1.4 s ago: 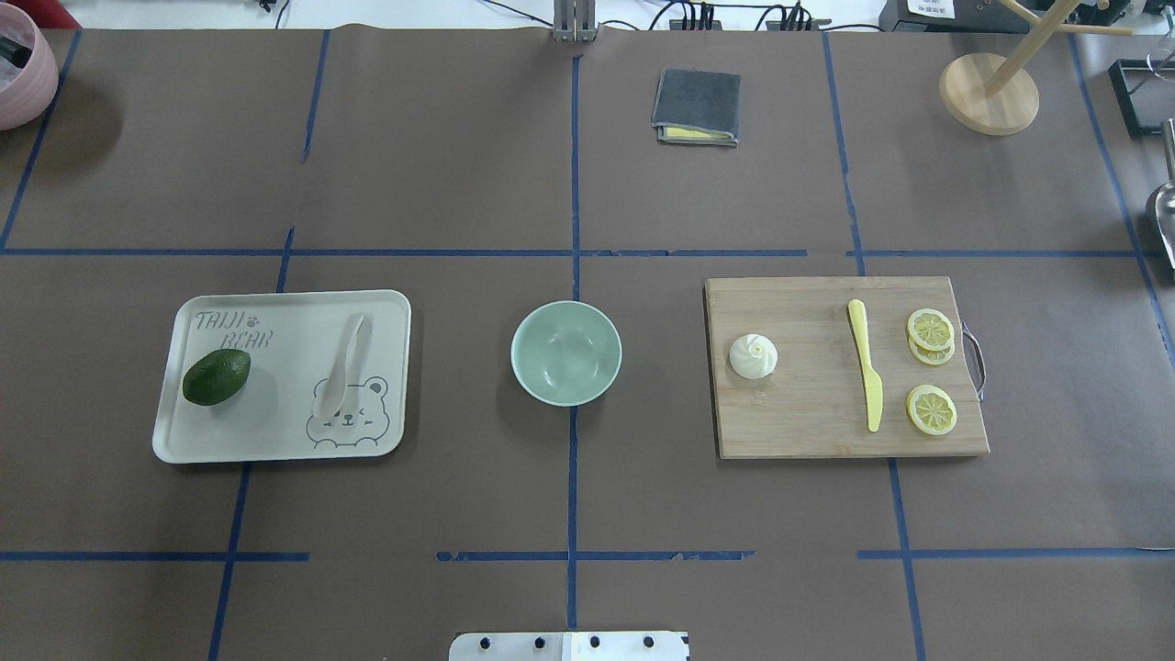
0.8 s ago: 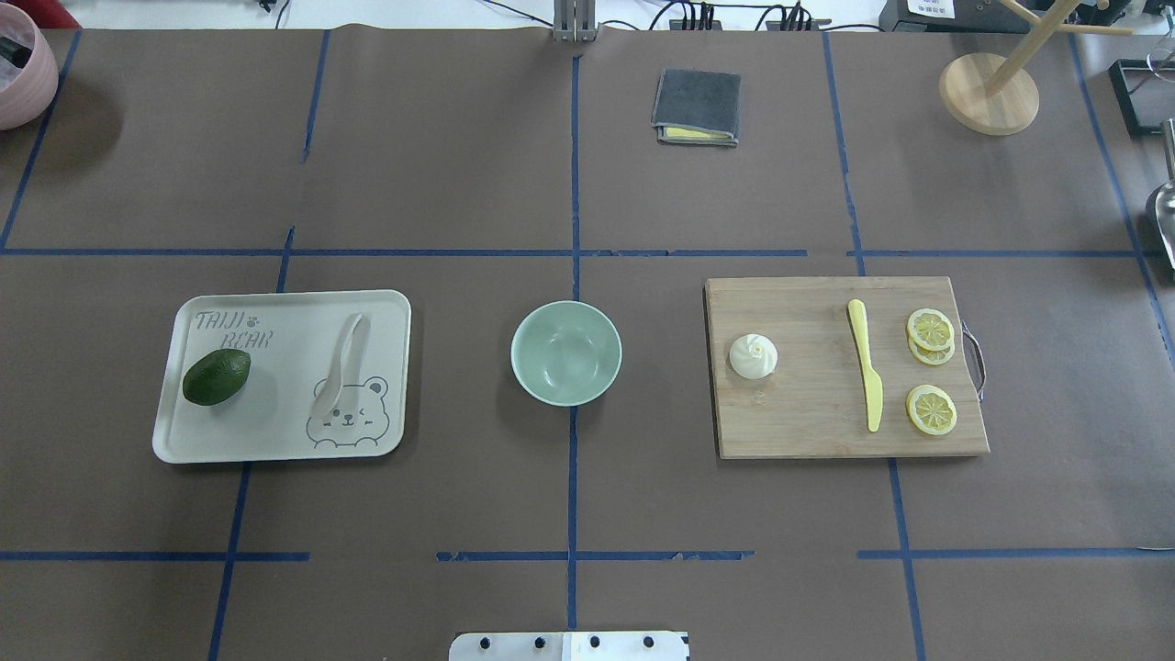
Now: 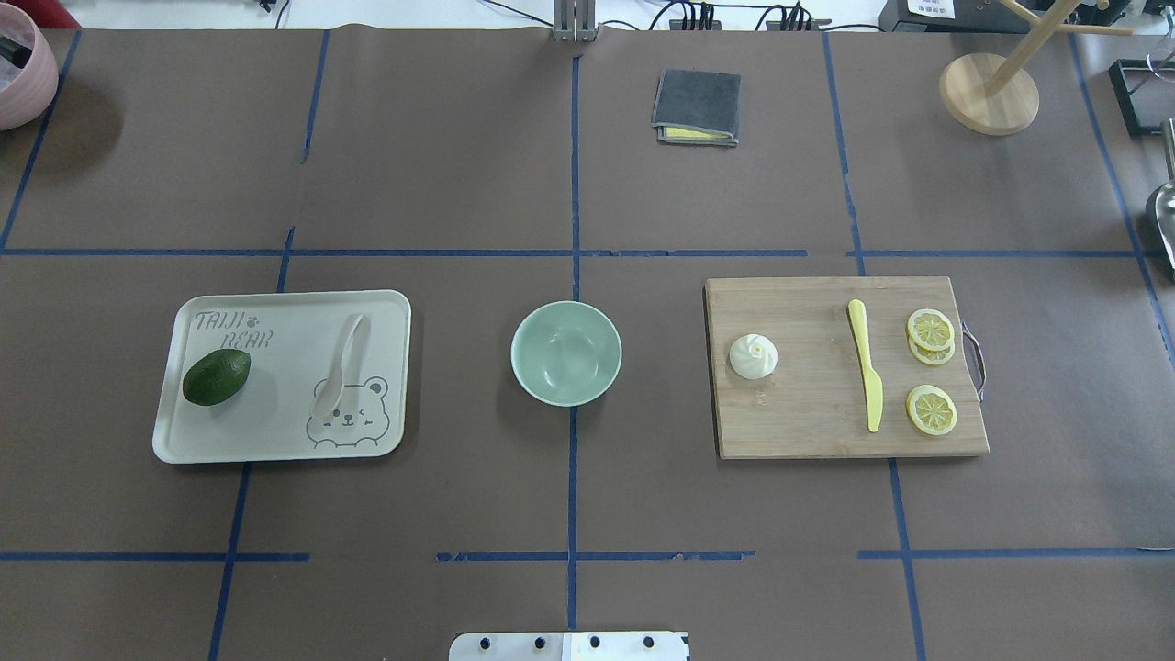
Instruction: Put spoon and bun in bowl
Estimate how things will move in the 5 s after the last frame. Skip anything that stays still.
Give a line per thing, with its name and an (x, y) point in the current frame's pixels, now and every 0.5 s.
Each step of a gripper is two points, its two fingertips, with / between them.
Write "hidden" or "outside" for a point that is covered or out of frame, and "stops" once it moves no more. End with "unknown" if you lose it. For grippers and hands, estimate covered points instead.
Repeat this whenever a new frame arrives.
white ceramic spoon: (340, 369) (340, 369) (340, 369) (340, 369) (340, 369) (340, 369) (340, 369) (340, 369) (340, 369) (354, 351) (446, 331)
robot's left gripper: outside outside/(21, 161) (162, 201)/(211, 234) (254, 280)/(317, 299) (306, 331)/(370, 343) (312, 344)/(375, 356) (322, 355)/(376, 365) (334, 357)/(369, 364) (344, 356)/(359, 359) (364, 350)/(377, 352) (442, 315)/(455, 311)

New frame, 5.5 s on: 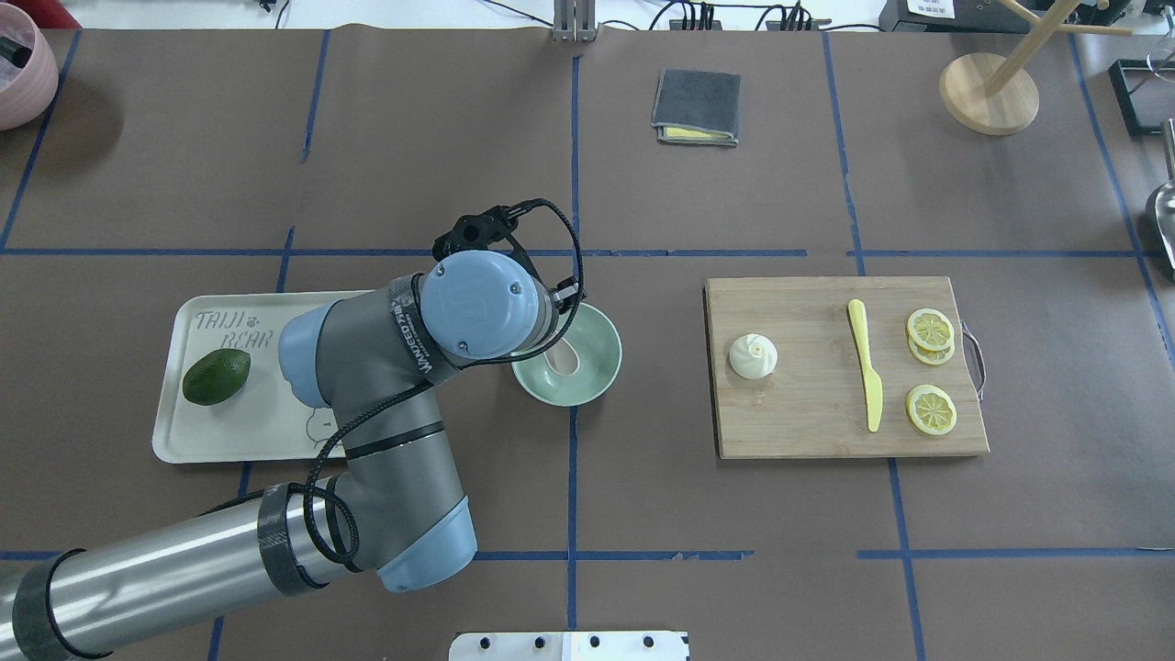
white steamed bun: (753, 356) (753, 356) (753, 356) (753, 356) (753, 356) (753, 356) (753, 356) (753, 356) (754, 356) (756, 356) (678, 337)
robot's left gripper: (534, 320)/(546, 313) (512, 334)/(562, 315) (389, 289)/(463, 298) (144, 152)/(210, 200) outside outside outside outside outside stops
robot's right gripper: outside outside outside outside (1152, 206)/outside (968, 220)/(1032, 196) (780, 284)/(845, 261) (747, 334)/(801, 312) (739, 352)/(785, 333) (755, 348)/(763, 344) (691, 332)/(698, 330)

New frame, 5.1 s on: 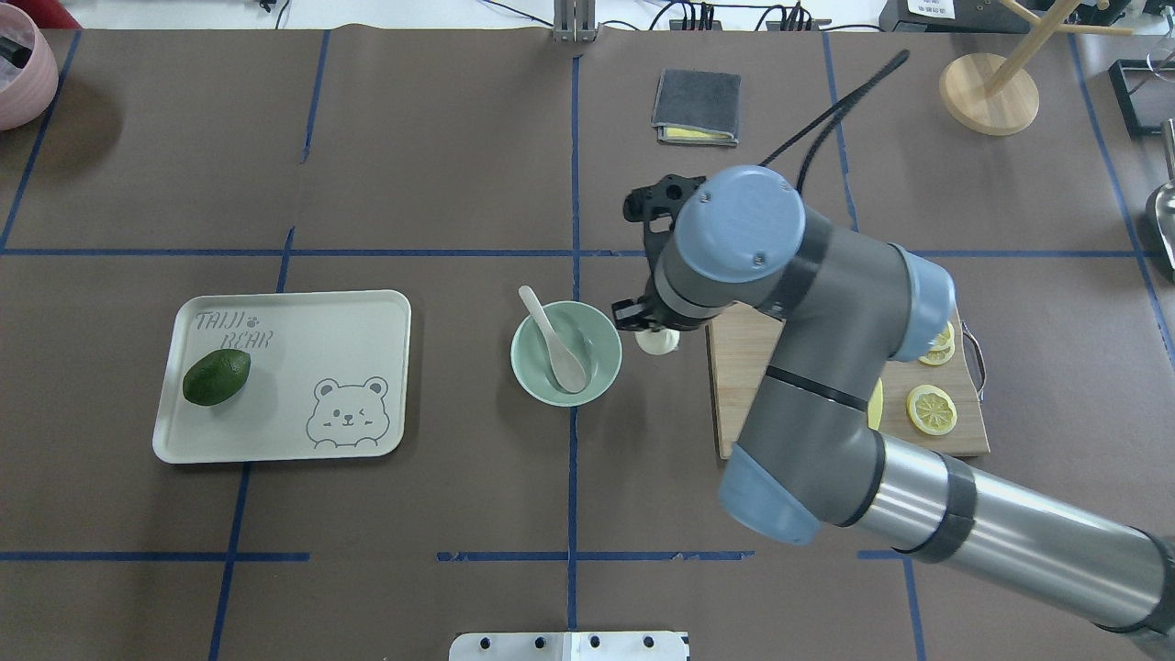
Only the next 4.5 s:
white steamed bun: (657, 332) (585, 341) (580, 358) stops
robot's right gripper: (661, 324)/(668, 323) (582, 331)/(591, 330) (552, 329)/(618, 317) (684, 217)/(756, 197) (939, 157)/(1003, 124) (1170, 170)/outside outside outside outside outside

